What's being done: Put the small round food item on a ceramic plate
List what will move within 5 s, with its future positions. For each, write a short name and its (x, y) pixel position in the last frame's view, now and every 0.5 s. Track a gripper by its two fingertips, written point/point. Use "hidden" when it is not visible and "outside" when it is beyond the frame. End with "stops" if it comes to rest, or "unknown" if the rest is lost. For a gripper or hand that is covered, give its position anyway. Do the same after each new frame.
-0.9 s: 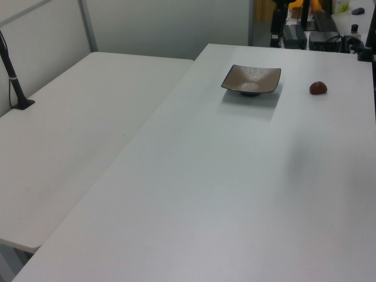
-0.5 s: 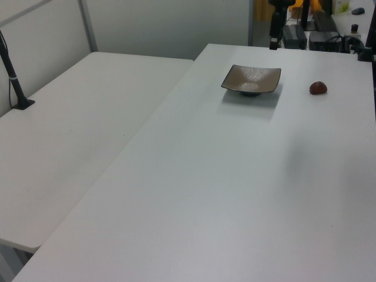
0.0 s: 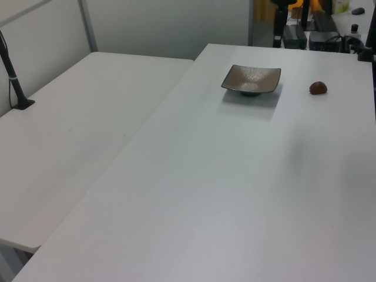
small round brown food item: (318, 88) (318, 88) (318, 88) (318, 88) (318, 88) (318, 88) (318, 88) (319, 87) (308, 68) (293, 57) (268, 63)
gripper: (280, 38)/(278, 48) (291, 30)/(296, 39) (304, 36)/(309, 43) (309, 50)/(313, 57) (310, 68)/(316, 77) (312, 78)/(319, 89) (316, 85)/(322, 94) (318, 89)/(320, 91) (315, 72)/(316, 74) (294, 56)/(294, 57) (267, 64)/(267, 66)

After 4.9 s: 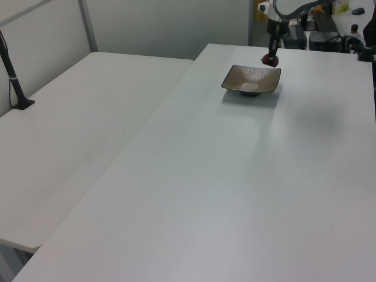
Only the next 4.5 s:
small round brown food item: (270, 61) (253, 76) (253, 80) stops
gripper: (271, 63)/(270, 64) (254, 78)/(254, 80) (254, 82)/(253, 85) (256, 76)/(252, 88) (255, 70)/(251, 82) (275, 34)/(269, 43) (287, 22)/(280, 30) (282, 37)/(277, 46) stops

